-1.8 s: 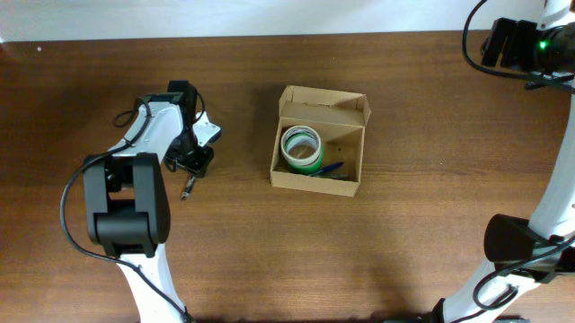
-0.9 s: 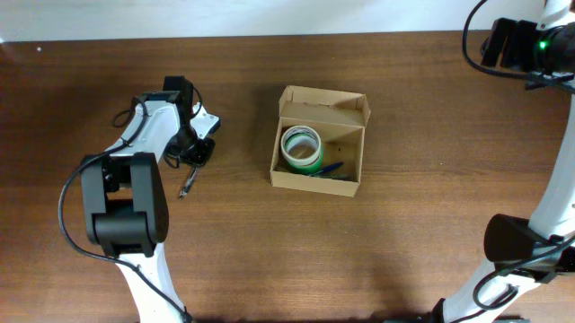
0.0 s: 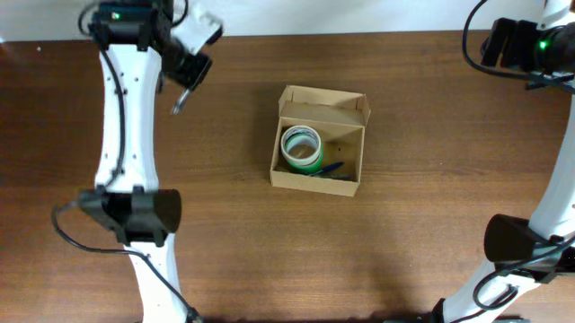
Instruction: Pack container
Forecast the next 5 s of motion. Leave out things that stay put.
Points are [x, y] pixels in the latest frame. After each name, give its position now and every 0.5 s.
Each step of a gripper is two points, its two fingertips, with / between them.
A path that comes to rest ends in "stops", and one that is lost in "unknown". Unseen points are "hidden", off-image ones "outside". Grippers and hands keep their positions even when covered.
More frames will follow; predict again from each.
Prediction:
black and clear pen: [190, 89] [286, 123] [309, 160] hidden hidden hidden [329, 176] [328, 174] stops
robot's left gripper: [201, 74]/[201, 74] [315, 118]/[315, 119] [325, 164]/[325, 164] [324, 170]/[323, 177] [329, 137]/[330, 157] [135, 9]/[170, 21] [154, 64]/[154, 64] [204, 82]/[204, 82] [203, 84]/[203, 84] [232, 129]/[232, 129] [271, 121]/[271, 121]
robot's right gripper: [483, 48]/[538, 59] [483, 48]/[538, 59] [483, 48]/[538, 59] [483, 48]/[538, 59] [483, 48]/[538, 59] [483, 48]/[538, 59] [465, 62]/[465, 62] [396, 109]/[396, 109] [360, 103]/[360, 103] [371, 103]/[371, 103] [373, 106]/[373, 106]

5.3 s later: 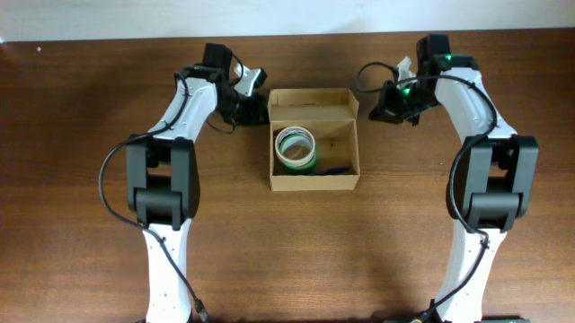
cardboard box with lid: [314, 139] [315, 124] [312, 122] [310, 153] [309, 160] stops
robot's left gripper: [271, 119]/[271, 119] [287, 102]/[287, 102] [281, 76]/[281, 76] [279, 94]/[279, 94] [254, 132]/[254, 132] [268, 152]/[268, 152] [272, 154]/[272, 154] [181, 44]/[193, 47] [69, 61]/[153, 73] [63, 64]/[149, 76] [62, 65]/[148, 77]
robot's right gripper: [372, 116]/[372, 116] [349, 108]/[349, 108] [350, 95]/[351, 95] [350, 100]/[350, 100] [354, 144]/[354, 144] [353, 175]/[353, 175] [354, 164]/[354, 164] [420, 75]/[420, 75] [477, 111]/[559, 97] [485, 120]/[570, 105] [507, 154]/outside

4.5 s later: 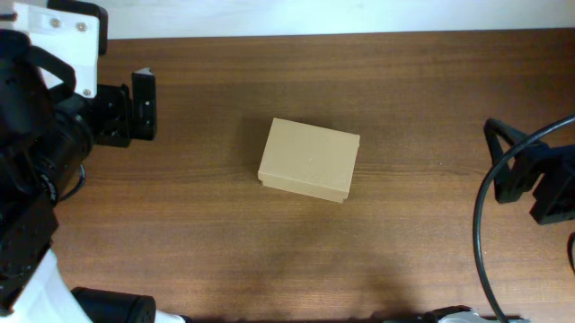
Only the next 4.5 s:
robot's left gripper: [63, 64]/[149, 76] [62, 65]/[148, 77] [63, 65]/[148, 76] [63, 65]/[148, 76] [63, 65]/[148, 76] outside/[98, 53] [99, 157]/[167, 155] [130, 193]/[184, 188] [141, 202]/[192, 198] [141, 202]/[192, 198]
robot's right gripper: [485, 120]/[570, 105] [507, 154]/outside [422, 205]/[469, 207] [416, 212]/[462, 214] stops

